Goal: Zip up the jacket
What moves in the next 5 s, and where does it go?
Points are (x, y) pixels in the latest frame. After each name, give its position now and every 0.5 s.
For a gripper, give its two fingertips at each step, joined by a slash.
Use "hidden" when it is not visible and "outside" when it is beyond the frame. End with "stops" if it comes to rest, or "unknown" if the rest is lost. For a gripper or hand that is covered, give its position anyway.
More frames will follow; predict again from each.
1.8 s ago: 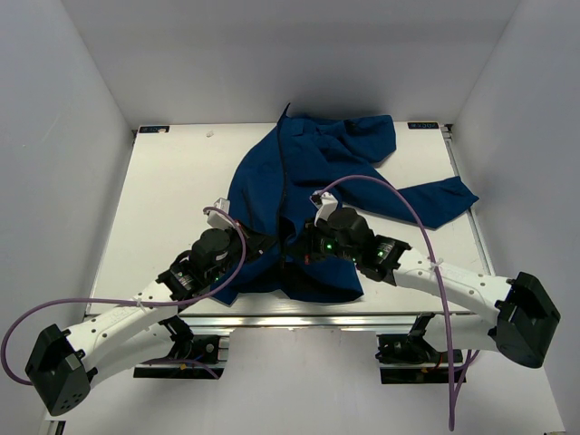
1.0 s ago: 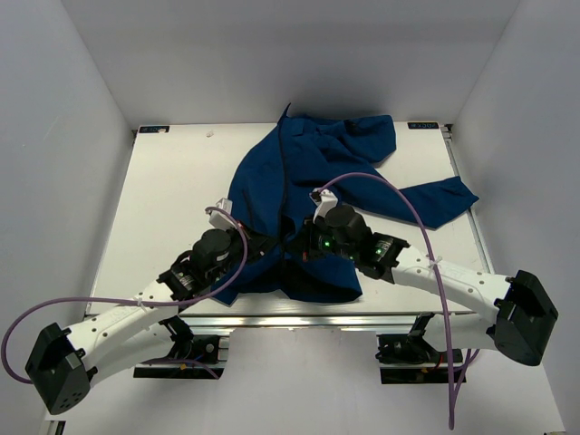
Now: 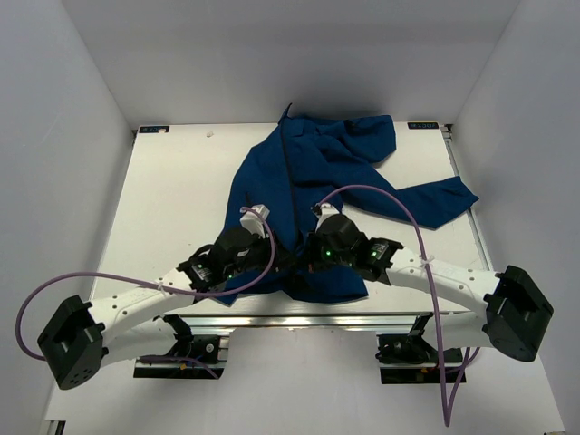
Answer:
robot's right gripper: (296, 263)/(296, 263) (301, 271)/(301, 271) (300, 269)/(300, 269) (300, 269)/(300, 269) (298, 270)/(298, 270) (306, 256)/(306, 256) (303, 255)/(303, 255) (301, 256)/(301, 256) (301, 255)/(301, 255) stops

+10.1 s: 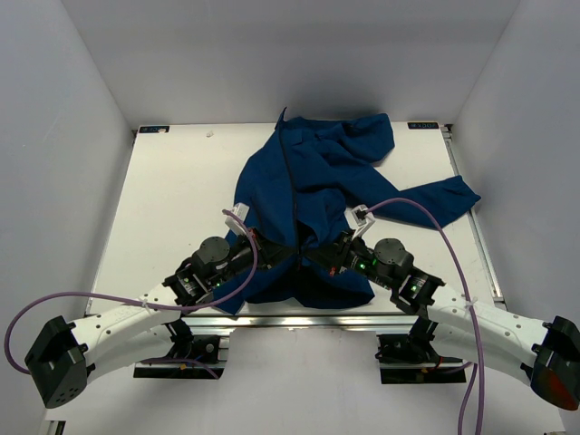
robot's left gripper: (294, 248)/(294, 248) (295, 248)/(295, 248) (294, 248)/(294, 248) (293, 248)/(293, 248) (294, 250)/(294, 250) (293, 249)/(293, 249) (297, 252)/(297, 252) (304, 254)/(304, 254) (309, 260)/(309, 260) (302, 260)/(302, 260) (302, 257)/(302, 257)
robot's right gripper: (304, 252)/(304, 252) (304, 252)/(304, 252) (304, 250)/(304, 250) (303, 247)/(303, 247) (304, 245)/(304, 245) (304, 242)/(304, 242) (307, 244)/(307, 244) (315, 245)/(315, 245) (321, 248)/(321, 248) (314, 244)/(314, 244) (308, 240)/(308, 240)

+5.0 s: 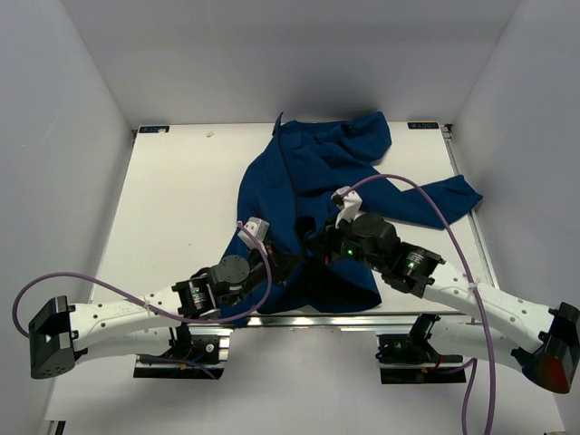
robot's left gripper: (302, 257)/(302, 257) (303, 256)/(303, 256) (310, 261)/(310, 261) (311, 274)/(311, 274) (309, 278)/(309, 278) (309, 279)/(309, 279) (310, 279)/(310, 279) (309, 281)/(309, 281) (308, 280)/(308, 280) stops
robot's right gripper: (308, 240)/(308, 240) (310, 237)/(310, 237) (314, 244)/(314, 244) (313, 246)/(323, 241) (312, 263)/(326, 253) (307, 299)/(318, 282) (302, 299)/(311, 280) (308, 293)/(316, 278) (315, 286)/(315, 286) (315, 282)/(315, 282) (311, 281)/(311, 281)

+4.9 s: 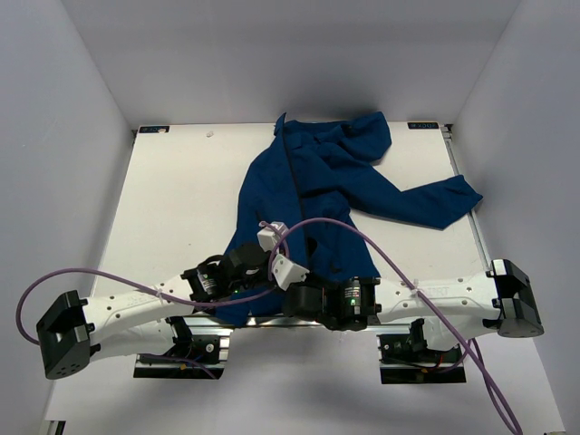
robot's left gripper: (305, 280)/(305, 280) (306, 272)/(306, 272) (305, 267)/(305, 267) (292, 270)/(292, 270) (290, 271)/(290, 271) (277, 271)/(277, 271) (272, 280)/(272, 280) (262, 300)/(262, 300) (261, 303)/(261, 303) stops
robot's right gripper: (311, 281)/(311, 281) (315, 270)/(315, 270) (314, 262)/(314, 262) (302, 267)/(302, 267) (311, 233)/(311, 233) (297, 212)/(297, 212) (300, 205)/(300, 205) (279, 230)/(279, 230) (284, 239)/(284, 239) (283, 243)/(285, 241) (288, 235)/(288, 235)

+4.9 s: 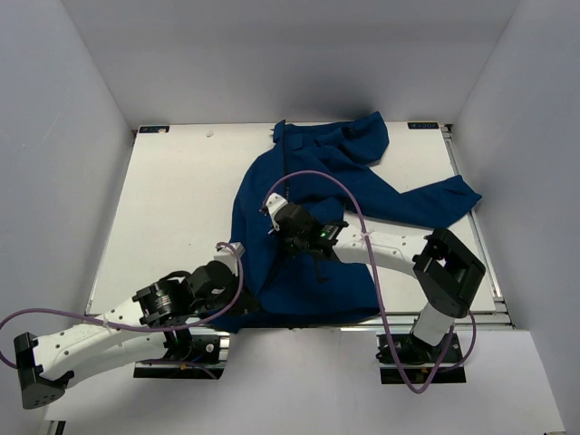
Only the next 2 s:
robot's left gripper: (259, 305)/(259, 305) (259, 306)/(259, 306) (260, 300)/(260, 300) (243, 299)/(272, 297) (225, 207)/(257, 198)
robot's right gripper: (286, 241)/(286, 241) (308, 150)/(308, 150) (337, 108)/(337, 108) (330, 105)/(356, 101) (373, 179)/(400, 185)

